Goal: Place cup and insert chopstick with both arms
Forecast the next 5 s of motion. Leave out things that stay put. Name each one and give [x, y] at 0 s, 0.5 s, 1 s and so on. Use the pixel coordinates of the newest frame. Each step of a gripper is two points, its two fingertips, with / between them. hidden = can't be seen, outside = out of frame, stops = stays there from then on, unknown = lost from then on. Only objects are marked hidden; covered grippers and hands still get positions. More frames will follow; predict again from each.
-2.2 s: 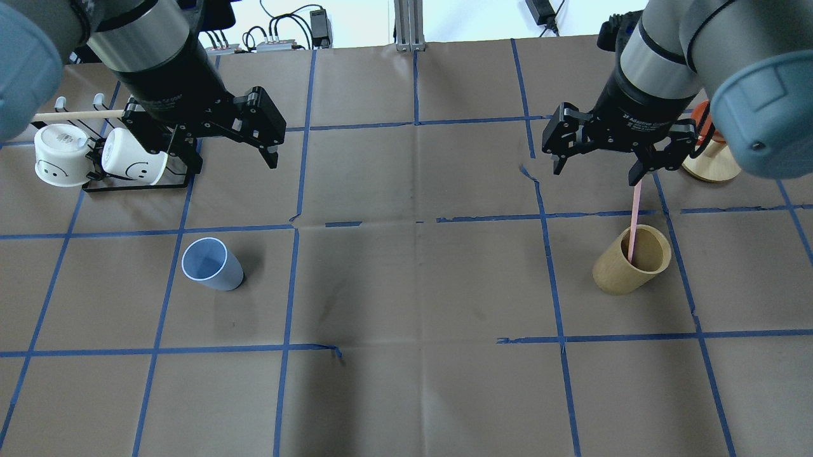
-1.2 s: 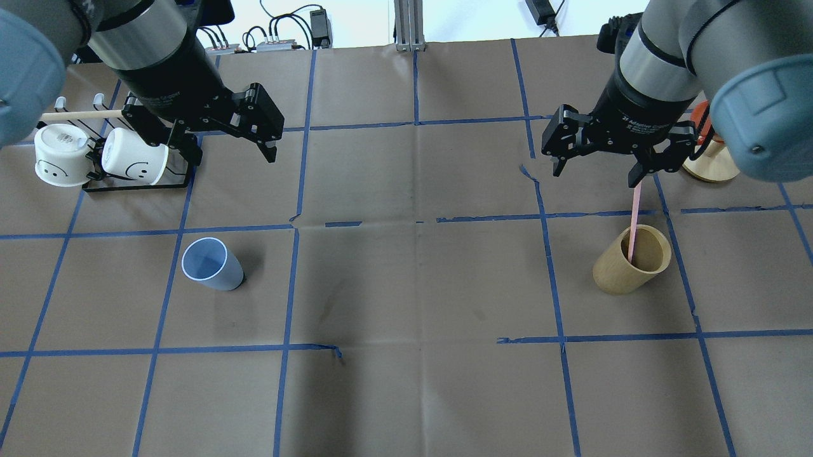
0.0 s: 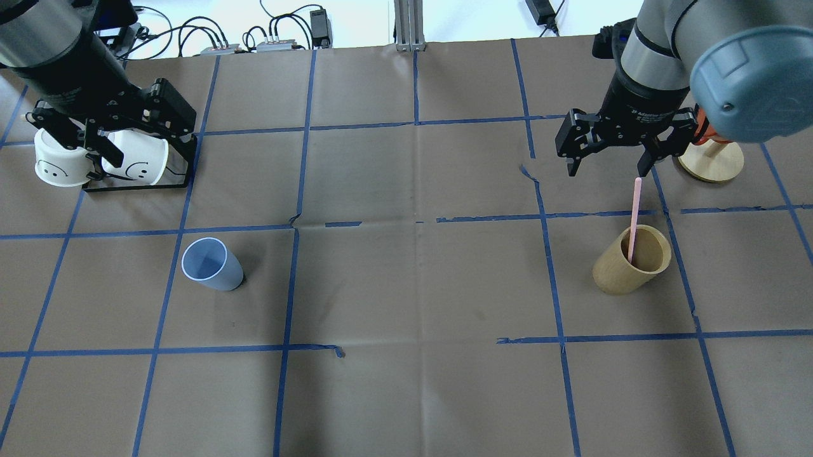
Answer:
light blue cup: [212, 264] [212, 264] [212, 264] [212, 264] [213, 264] [220, 252] [236, 239] [292, 222] [406, 200] [425, 207] [420, 207]
pink chopstick: [633, 227] [633, 227] [633, 227] [633, 227] [633, 227] [633, 227] [633, 227] [632, 227] [630, 224] [637, 209] [640, 171]
robot's left gripper: [126, 165]/[191, 155] [116, 214]/[173, 209] [147, 249]/[197, 245] [160, 261]/[207, 257] [171, 272]/[209, 269] [190, 268]/[193, 268] [214, 242]/[216, 242] [294, 221]/[297, 220] [388, 203]/[390, 202] [400, 210]/[403, 209] [376, 203]/[412, 194]
robot's right gripper: [573, 172]/[637, 172] [600, 186]/[660, 181] [612, 190]/[670, 183] [617, 187]/[673, 182] [611, 191]/[666, 187] [610, 195]/[665, 190] [609, 192]/[660, 189] [627, 199]/[637, 199] [632, 195]/[638, 195] [643, 170]/[649, 170] [656, 128]/[662, 128]

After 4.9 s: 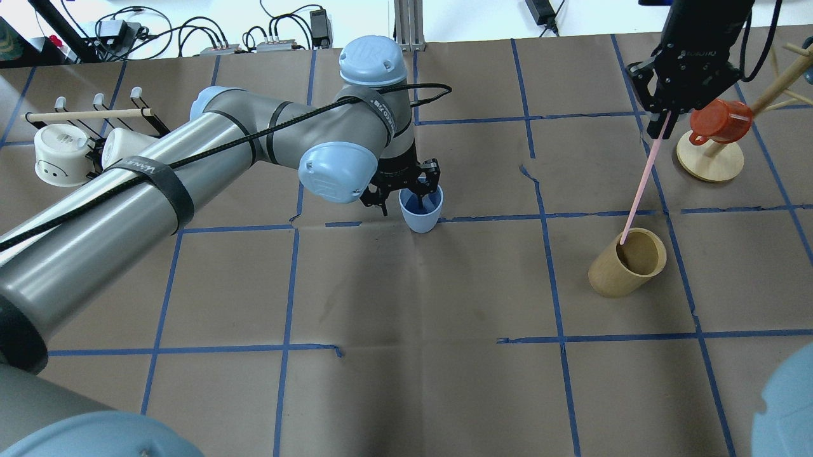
pink chopstick: [645, 176] [616, 145] [586, 114] [489, 113] [459, 125] [434, 138] [432, 146] [428, 164] [432, 173] stops
robot's left gripper: [383, 208]/[412, 201] [312, 174]/[364, 163] [218, 170]/[281, 162] [189, 157]/[257, 150] [180, 154]/[250, 148] [182, 154]/[252, 148] [188, 155]/[257, 149] [188, 161]/[257, 154] [187, 163]/[256, 156] [187, 160]/[255, 156] [180, 154]/[249, 150]
robot's right gripper: [654, 135]/[660, 135] [656, 97]/[663, 97] [580, 72]/[587, 73] [478, 92]/[485, 93] [449, 110]/[456, 110] [438, 111]/[443, 112] [435, 120]/[440, 121] [431, 137]/[437, 138] [426, 139]/[447, 143] [429, 122]/[479, 131] [501, 126]/[558, 132]

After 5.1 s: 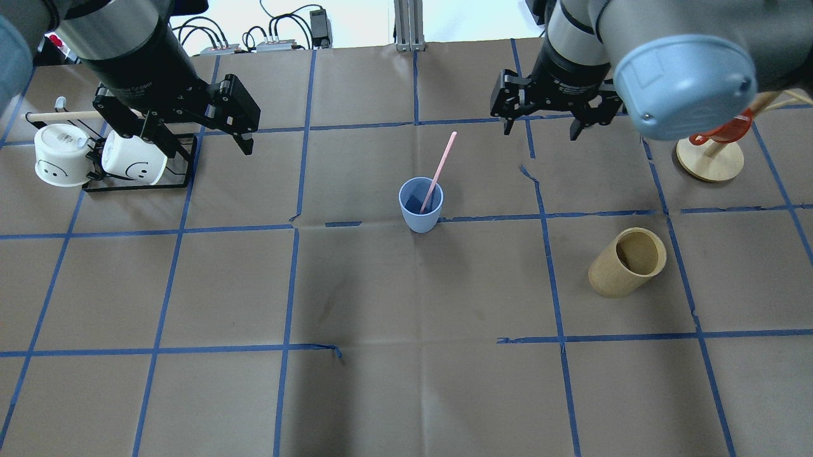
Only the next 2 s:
robot's right gripper: [508, 130]/[567, 135] [544, 153]/[610, 158] [552, 164]/[621, 170] stops

